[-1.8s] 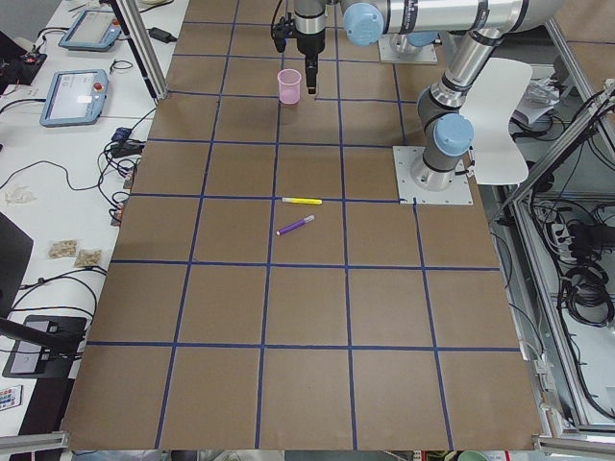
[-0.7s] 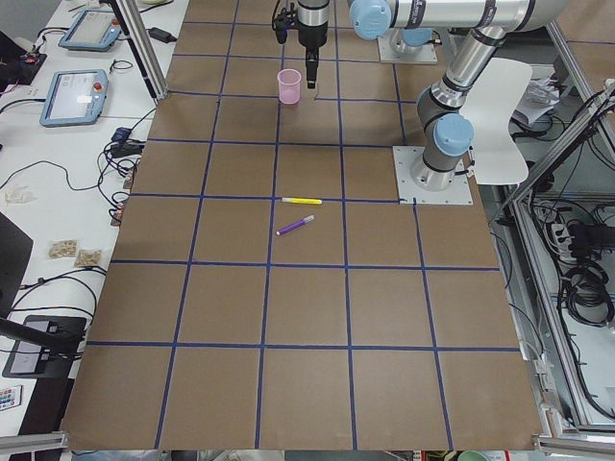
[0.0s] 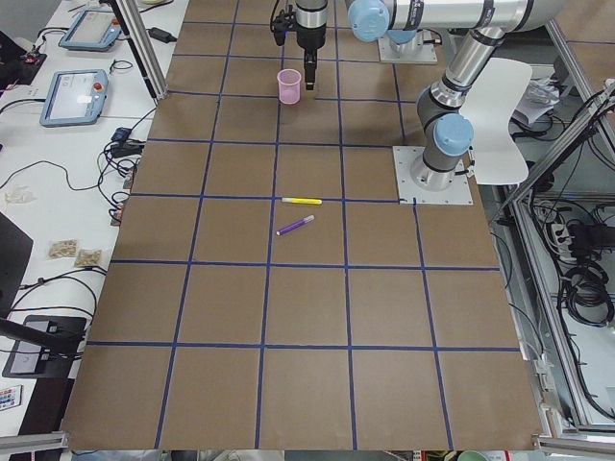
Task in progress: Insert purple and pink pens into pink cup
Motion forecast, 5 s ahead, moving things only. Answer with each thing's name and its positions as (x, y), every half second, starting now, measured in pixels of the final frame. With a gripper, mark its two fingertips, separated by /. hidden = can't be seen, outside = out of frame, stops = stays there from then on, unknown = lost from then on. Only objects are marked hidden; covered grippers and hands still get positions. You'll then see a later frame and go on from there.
pink pen: hidden hidden hidden hidden hidden hidden (291, 21) (291, 43) (290, 60) (291, 68) (292, 76)
robot's left gripper: (310, 91)/(311, 71) (309, 94)/(310, 73) (308, 104)/(306, 83) (309, 117)/(304, 95) (313, 132)/(305, 111) (310, 152)/(300, 130) (290, 180)/(280, 159) (290, 211)/(277, 190) (288, 231)/(275, 210) (288, 239)/(274, 218) (282, 236)/(267, 216)
robot's right gripper: outside (305, 13)/(314, 2) (305, 20)/(312, 10) (309, 20)/(313, 16) (310, 10)/(311, 8) (306, 4)/(308, 2) (302, 26)/(305, 25) (302, 49)/(306, 48) (297, 61)/(301, 61) (297, 67)/(301, 66) (296, 71)/(303, 70)

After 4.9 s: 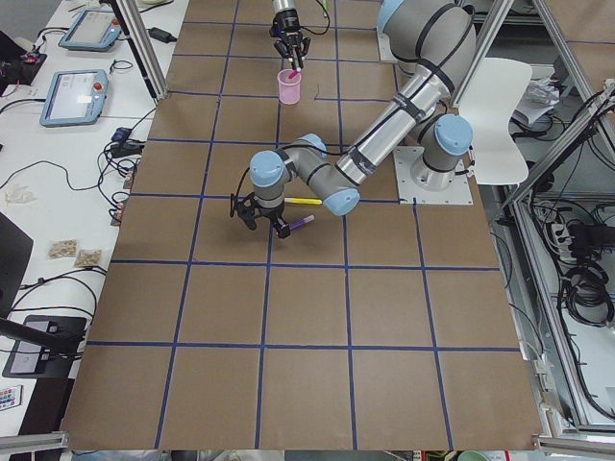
purple pen: (295, 225) (295, 225) (296, 224) (292, 217) (267, 196) (247, 153) (244, 110) (255, 82) (268, 69) (278, 70) (283, 73)
robot's left gripper: (282, 236)/(267, 215) (285, 238)/(270, 219) (284, 237)/(275, 226) (285, 233)/(282, 230) (256, 217)/(253, 213) (225, 157)/(224, 153) (226, 106)/(224, 103) (241, 79)/(239, 76) (256, 69)/(253, 66) (268, 72)/(266, 69) (273, 76)/(270, 73)
robot's right gripper: (297, 71)/(302, 71) (278, 59)/(298, 58) (269, 27)/(287, 25) outside outside outside outside stops

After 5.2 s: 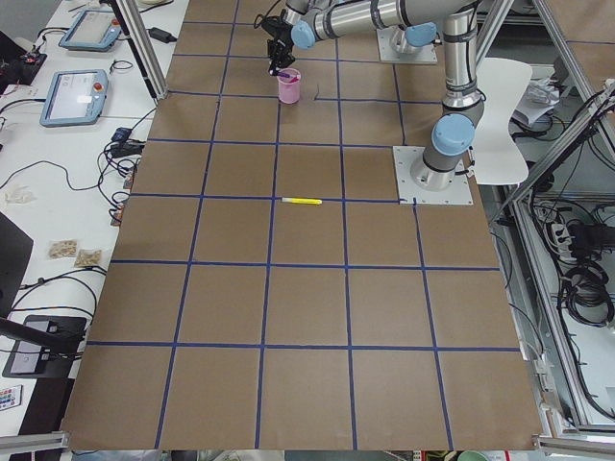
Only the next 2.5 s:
robot's left gripper: (274, 77)/(271, 74) (277, 77)/(272, 72) (279, 74)/(268, 61) (262, 90)/(259, 75) (261, 99)/(263, 80) (288, 98)/(292, 77)

